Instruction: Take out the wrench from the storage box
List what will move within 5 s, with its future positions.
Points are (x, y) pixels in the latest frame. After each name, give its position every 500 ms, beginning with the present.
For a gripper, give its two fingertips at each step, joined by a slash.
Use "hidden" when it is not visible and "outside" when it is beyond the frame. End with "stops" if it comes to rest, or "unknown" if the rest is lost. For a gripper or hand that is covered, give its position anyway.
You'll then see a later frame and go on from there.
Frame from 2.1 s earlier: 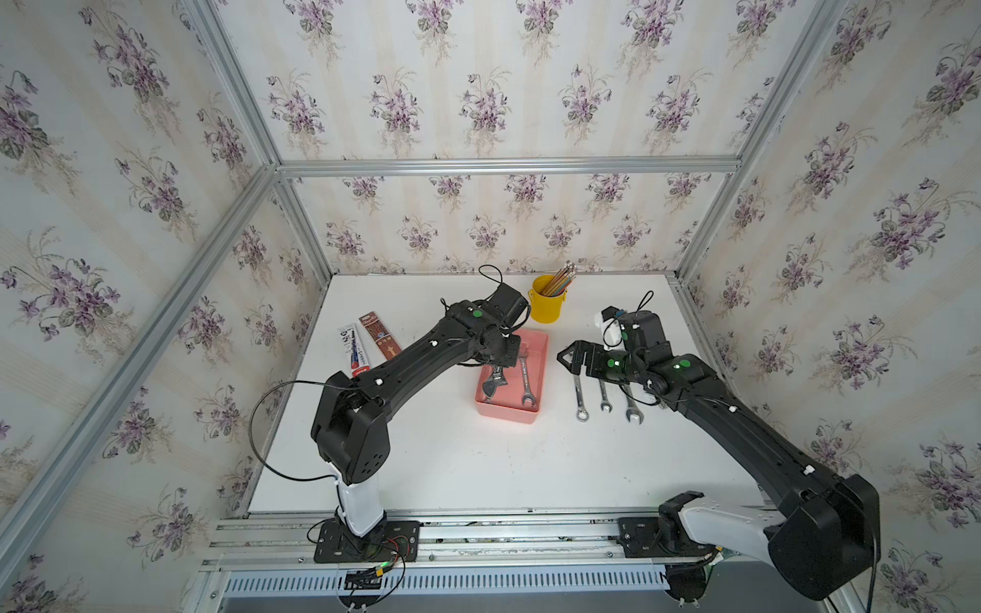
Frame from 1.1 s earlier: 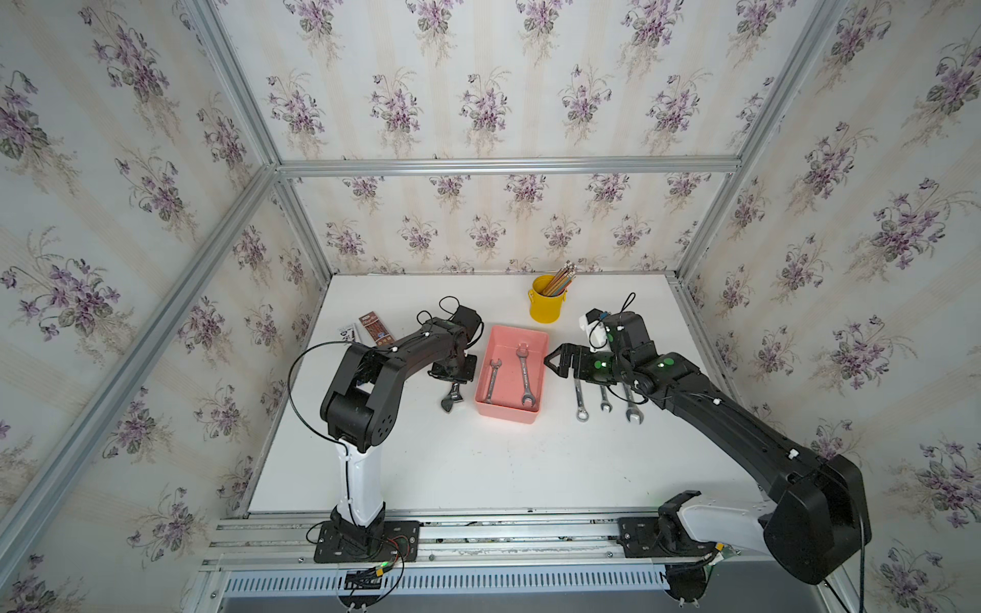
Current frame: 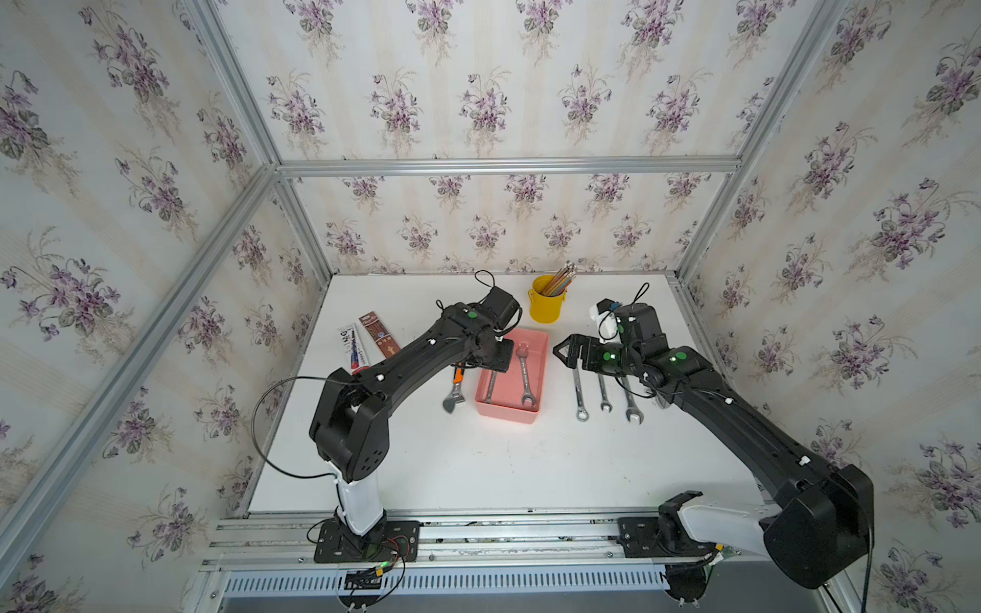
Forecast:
small silver wrench: (492, 380) (492, 380) (490, 380) (491, 381) (496, 383) (499, 384) (502, 384) (502, 381) (486, 369) (451, 367) (439, 378)
robot's left gripper: (486, 360)/(504, 363) (496, 370)/(511, 375) (489, 381)/(503, 387) (488, 383)/(502, 387) (500, 387)/(513, 391) (496, 384)/(510, 389) (502, 386)/(507, 388) (503, 376)/(508, 378) (498, 358)/(503, 360) (447, 360)/(452, 361) (439, 376)/(444, 376)

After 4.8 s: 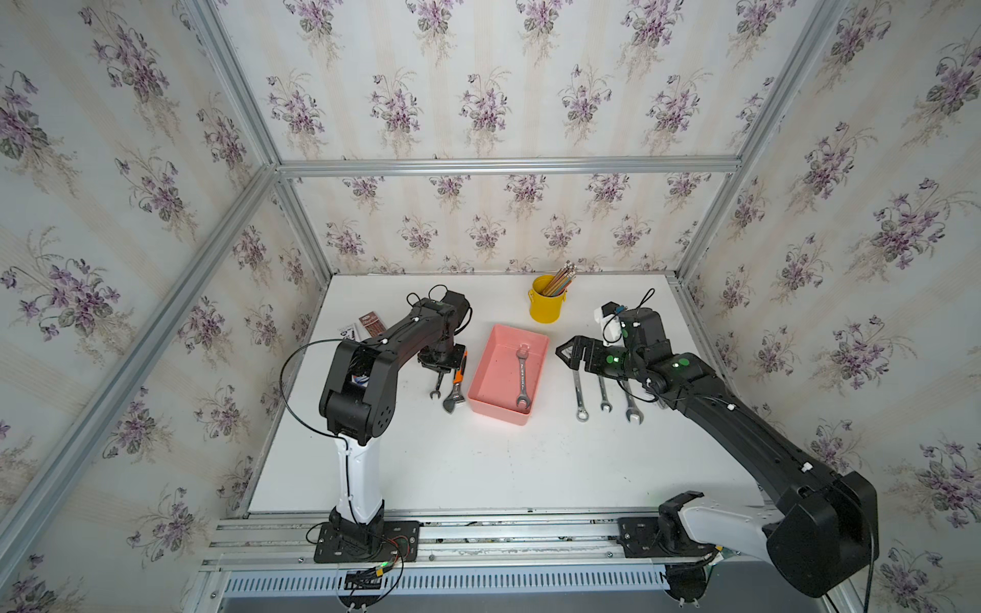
robot's left gripper: (441, 371)/(446, 372) (435, 378)/(443, 379) (443, 355)/(456, 356) (501, 363)/(515, 365) (519, 377)/(532, 381) (517, 383)/(529, 387) (518, 383)/(525, 385) (505, 381)/(515, 385) (509, 375)/(520, 380) (513, 377)/(516, 378) (510, 373)/(514, 375)

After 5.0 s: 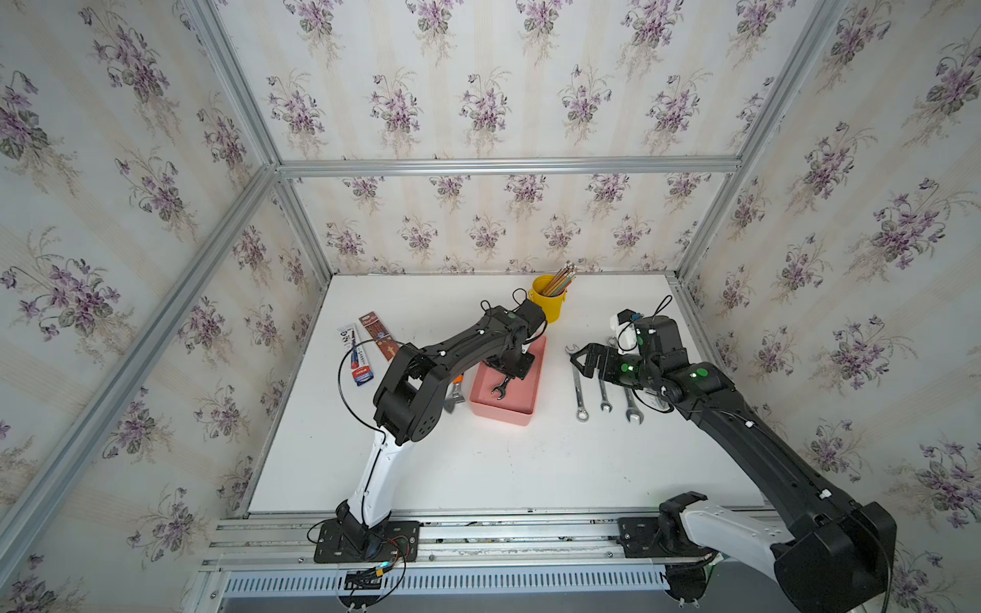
medium silver wrench: (513, 372) (507, 374) (507, 374) (507, 374) (509, 374) (486, 361) (444, 363) (420, 373) stops
robot's left gripper: (510, 372)/(514, 374) (507, 369)/(514, 372) (501, 372)/(511, 379) (505, 376)/(508, 378) (506, 373)/(510, 376) (496, 354)/(500, 356) (436, 360)/(440, 362) (418, 377)/(423, 378) (413, 378)/(424, 379) (395, 349)/(428, 352) (383, 344)/(419, 348)
robot's right gripper: (572, 358)/(604, 367) (573, 356)/(604, 365) (572, 357)/(603, 366) (574, 356)/(605, 366) (574, 356)/(605, 365) (573, 354)/(603, 363) (569, 352)/(599, 362) (568, 352)/(597, 361) (569, 354)/(599, 362) (619, 350)/(653, 360) (648, 366)/(687, 378)

